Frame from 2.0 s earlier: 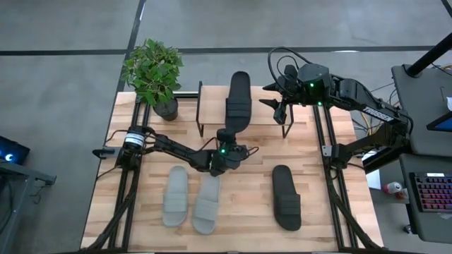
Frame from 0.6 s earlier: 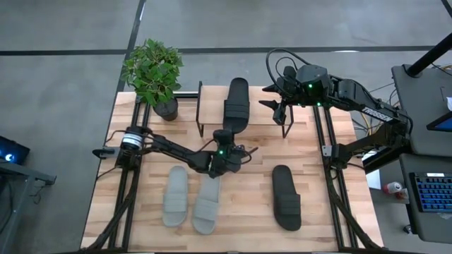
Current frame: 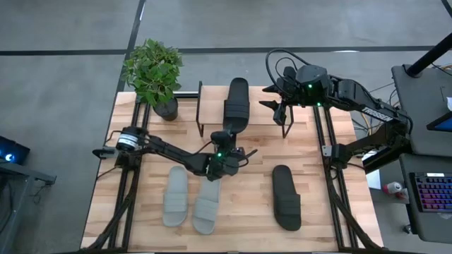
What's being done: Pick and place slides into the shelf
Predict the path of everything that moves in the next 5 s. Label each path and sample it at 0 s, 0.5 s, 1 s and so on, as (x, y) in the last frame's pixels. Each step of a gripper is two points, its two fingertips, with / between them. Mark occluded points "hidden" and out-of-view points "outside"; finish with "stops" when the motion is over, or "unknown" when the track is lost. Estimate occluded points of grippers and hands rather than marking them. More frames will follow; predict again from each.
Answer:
robot's left gripper: (231, 126)/(235, 134) (231, 133)/(237, 142) (224, 137)/(230, 148) (214, 134)/(222, 147) (211, 134)/(219, 147) stops
robot's right gripper: (259, 102)/(262, 91) (259, 103)/(262, 93) (258, 110)/(261, 100) (258, 126)/(260, 117) (262, 150)/(263, 141) (272, 162)/(272, 153) (279, 177)/(280, 169) (284, 187)/(284, 179) (287, 196)/(287, 188) (286, 201)/(286, 194) (286, 203)/(286, 196)

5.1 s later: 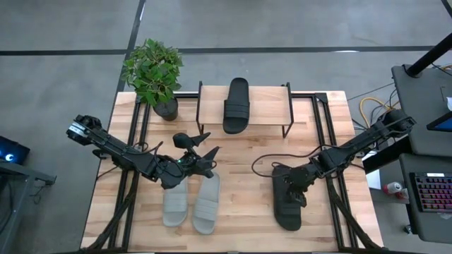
black slide sandal: (286, 198) (286, 198) (286, 198) (283, 194) (278, 186) (273, 174) (268, 158) (265, 134) (257, 122) (245, 116) (248, 100)
robot's left gripper: (210, 134)/(218, 146) (210, 134)/(218, 147) (210, 134)/(218, 147) (210, 134)/(218, 147) (210, 134)/(218, 147) (210, 134)/(218, 147) (210, 134)/(218, 147) (210, 136)/(216, 148) (217, 142)/(218, 150) (224, 138)/(222, 144) (226, 137)/(224, 143)
robot's right gripper: (286, 203)/(286, 196) (284, 206)/(285, 200) (284, 204)/(284, 204) (281, 202)/(281, 202) (275, 195)/(275, 194) (270, 187)/(270, 187) (264, 170)/(264, 169) (261, 146)/(261, 145) (252, 133)/(252, 133) (241, 129)/(241, 129) (242, 117)/(242, 117)

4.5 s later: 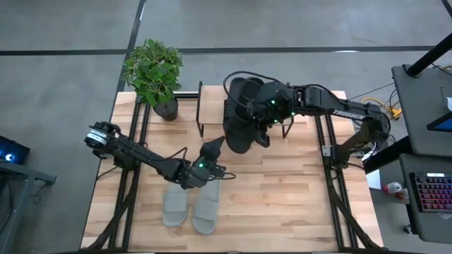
black slide sandal: (245, 116) (248, 100) (250, 83) (254, 71) (253, 71) (246, 71) (242, 72) (241, 73) (239, 72) (232, 69) (224, 74)
robot's left gripper: (224, 138)/(222, 144) (226, 137)/(224, 143) (225, 121)/(224, 128) (228, 104)/(227, 108) (236, 109)/(233, 107) (235, 105)/(233, 104) (235, 105)/(233, 104) (233, 104)/(232, 104) (232, 103)/(232, 103) (228, 99)/(227, 100) (223, 101)/(223, 102)
robot's right gripper: (241, 129)/(241, 129) (242, 117)/(242, 117) (245, 102)/(245, 101) (250, 87)/(250, 87) (250, 85)/(250, 85) (243, 85)/(243, 85) (240, 85)/(240, 85) (239, 85)/(239, 84) (239, 85)/(239, 83) (245, 74)/(247, 64) (255, 80)/(257, 69)

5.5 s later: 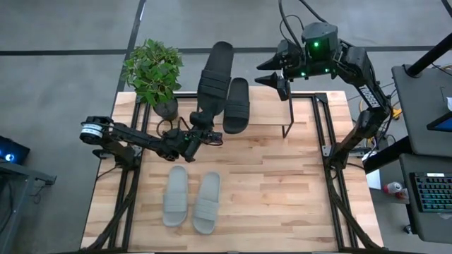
black slide sandal: (215, 80) (208, 80) (206, 84) (208, 90) (211, 97) (212, 100) stops
robot's left gripper: (216, 104)/(216, 104) (211, 101)/(211, 101) (209, 105)/(210, 105) (209, 108)/(210, 109) (212, 115)/(213, 115) (215, 119)/(216, 120) (216, 117)/(217, 117) (215, 117)/(215, 118) (215, 119)/(215, 120) (214, 119)/(215, 119) (217, 120)/(221, 126)
robot's right gripper: (255, 80)/(257, 70) (254, 80)/(256, 69) (254, 80)/(256, 69) (253, 80)/(254, 70) (250, 81)/(251, 71) (248, 82)/(250, 72) (247, 87)/(248, 76) stops

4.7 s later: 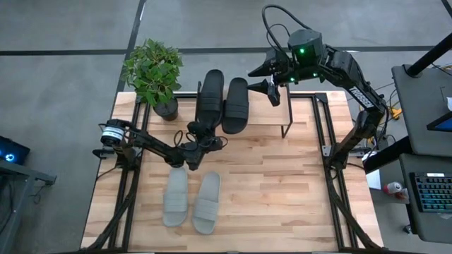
robot's left gripper: (213, 118)/(215, 121) (218, 121)/(223, 128) (220, 123)/(225, 131) (220, 127)/(225, 135) (223, 136)/(228, 143) (215, 133)/(222, 141) (210, 133)/(215, 140) (196, 124)/(203, 132) (190, 120)/(198, 129) stops
robot's right gripper: (247, 88)/(248, 77) (247, 88)/(248, 77) (246, 88)/(248, 78) (246, 91)/(247, 81) (246, 103)/(247, 93) (245, 124)/(245, 114) (239, 151)/(237, 141) (230, 166)/(229, 157) (223, 187)/(220, 179) (215, 204)/(212, 197) (214, 208)/(211, 201)

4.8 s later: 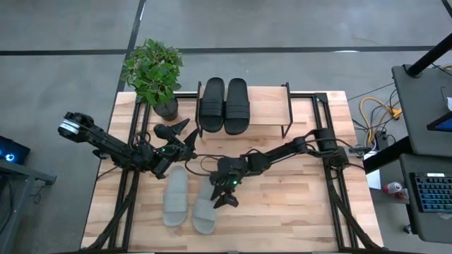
light grey slide sandal: (206, 203) (206, 203) (206, 203) (206, 203) (206, 203) (206, 204) (207, 203) (209, 196) (213, 184) (222, 183) (233, 189)
robot's right gripper: (214, 208)/(211, 200) (214, 208)/(212, 201) (215, 212)/(213, 204) (214, 214)/(212, 206) (213, 213)/(212, 208) (213, 210)/(212, 210) (212, 208)/(212, 207) (214, 199)/(214, 198) (214, 190)/(214, 190) (223, 186)/(223, 186) (236, 197)/(236, 197)

